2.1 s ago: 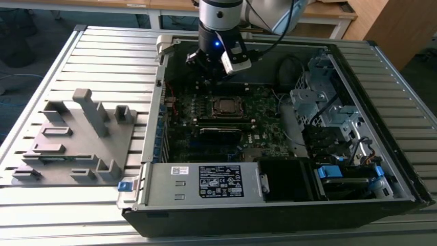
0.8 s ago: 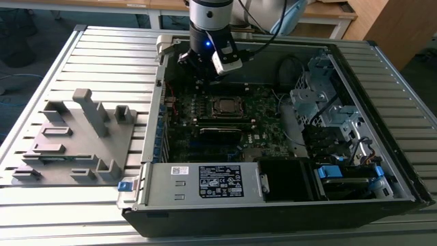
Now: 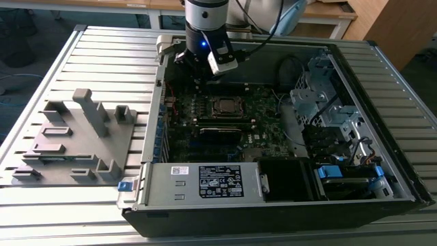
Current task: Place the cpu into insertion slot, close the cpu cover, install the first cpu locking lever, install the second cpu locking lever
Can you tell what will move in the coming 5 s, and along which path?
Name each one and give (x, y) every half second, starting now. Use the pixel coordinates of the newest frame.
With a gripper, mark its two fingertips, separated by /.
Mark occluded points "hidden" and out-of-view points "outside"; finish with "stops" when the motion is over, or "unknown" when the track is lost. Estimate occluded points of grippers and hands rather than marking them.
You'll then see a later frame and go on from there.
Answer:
gripper: (204, 91)/(204, 91) (203, 88)/(203, 88) (203, 88)/(203, 88) (203, 88)/(203, 88) (202, 89)/(202, 89) (201, 88)/(201, 88) (200, 86)/(200, 86) (200, 84)/(200, 84) (200, 81)/(200, 81) (200, 80)/(200, 80) (203, 81)/(203, 81)

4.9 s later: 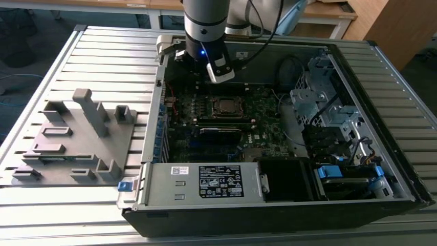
metal cpu locking lever: (210, 88) (215, 88) (219, 89) (221, 90) stops
gripper: (203, 81)/(202, 81) (207, 81)/(207, 81) (212, 81)/(212, 81) (217, 81)/(217, 81) (219, 81)/(219, 81) (219, 81)/(219, 81) (219, 81)/(219, 81) (219, 82)/(219, 82) (220, 83)/(220, 83) stops

